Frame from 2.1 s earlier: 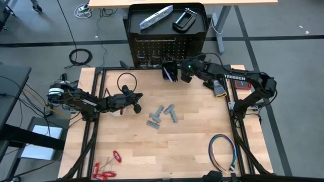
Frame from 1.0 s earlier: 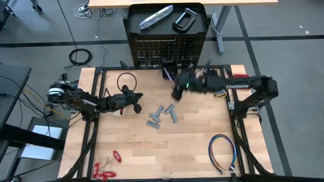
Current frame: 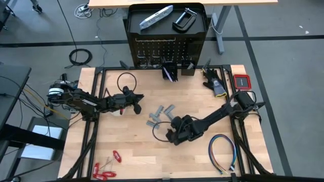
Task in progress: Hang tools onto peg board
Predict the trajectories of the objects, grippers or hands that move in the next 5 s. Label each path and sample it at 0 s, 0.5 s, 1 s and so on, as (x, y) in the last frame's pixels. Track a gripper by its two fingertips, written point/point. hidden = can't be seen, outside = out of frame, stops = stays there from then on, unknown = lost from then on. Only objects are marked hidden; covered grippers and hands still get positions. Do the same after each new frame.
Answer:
grey plastic bar: (172, 117) (172, 117) (171, 116) (170, 113) (169, 108) hidden hidden hidden (186, 68) stops
robot's right gripper: (168, 129)/(176, 122) (169, 123)/(176, 115) (168, 118)/(174, 112) (169, 118)/(172, 114) (168, 99)/(171, 95) (180, 68)/(184, 66) (182, 65)/(187, 63) (181, 69)/(188, 66) (188, 79)/(193, 76) (186, 70)/(191, 68) (190, 77)/(195, 74)

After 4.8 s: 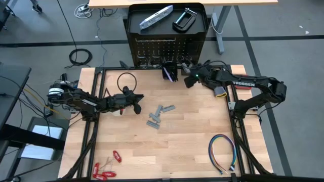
grey plastic bar: (169, 109) (169, 109) (169, 109) (169, 109) (169, 109) (169, 109) (168, 108) (168, 106) (177, 87) (189, 64) hidden
robot's right gripper: (190, 76)/(195, 73) (187, 70)/(192, 68) (185, 69)/(191, 66) (175, 96)/(178, 91) (169, 109)/(171, 103) (167, 111)/(167, 104) (168, 112)/(167, 107) (167, 110)/(166, 106) (178, 87)/(179, 83) (187, 67)/(189, 63) (184, 67)/(188, 62)

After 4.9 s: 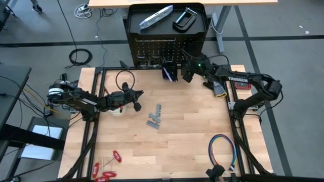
robot's left gripper: (143, 91)/(144, 92) (144, 92)/(144, 92) (147, 98)/(147, 99) (147, 109)/(148, 110) stops
robot's right gripper: (184, 67)/(188, 62) (181, 74)/(185, 67) (166, 112)/(168, 105) (154, 113)/(158, 107) (160, 113)/(165, 107) (156, 114)/(163, 108) (159, 111)/(164, 104) (157, 110)/(160, 104) (155, 109)/(158, 104) (156, 108)/(157, 105) (169, 88)/(171, 84)

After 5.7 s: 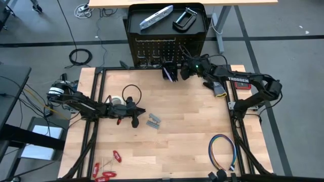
robot's right gripper: (185, 66)/(189, 64) (186, 68)/(191, 65) (187, 68)/(192, 66) (191, 67)/(196, 66) (191, 69)/(194, 67) (192, 68)/(195, 66) (184, 72)/(187, 70) (179, 78)/(182, 75) (169, 115)/(171, 111) (156, 121)/(159, 115) (154, 117)/(158, 110)

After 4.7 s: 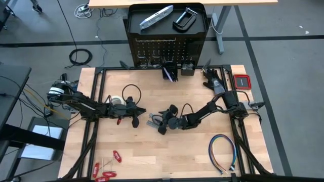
grey plastic bar: (155, 118) (154, 116) (154, 115) (153, 113) (153, 112) (159, 105) (177, 81) hidden hidden hidden (189, 66)
robot's right gripper: (155, 119)/(159, 112) (153, 119)/(156, 112) (155, 118)/(158, 111) (153, 117)/(155, 110) (152, 116)/(154, 110) (153, 111)/(154, 107) (178, 81)/(181, 78) (185, 68)/(188, 65) (183, 66)/(190, 63) (178, 86)/(183, 81) (157, 126)/(159, 118)

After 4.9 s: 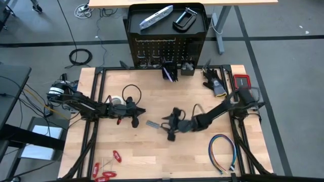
grey plastic bar: (153, 124) (153, 124) (152, 123) (159, 112) (170, 93) (182, 74) (186, 66) stops
robot's right gripper: (160, 126)/(162, 118) (151, 127)/(154, 120) (152, 127)/(154, 121) (152, 125)/(154, 121) (164, 100)/(167, 96) (185, 71)/(189, 70) (187, 67)/(192, 66) (186, 68)/(193, 66) (192, 68)/(199, 66) stops

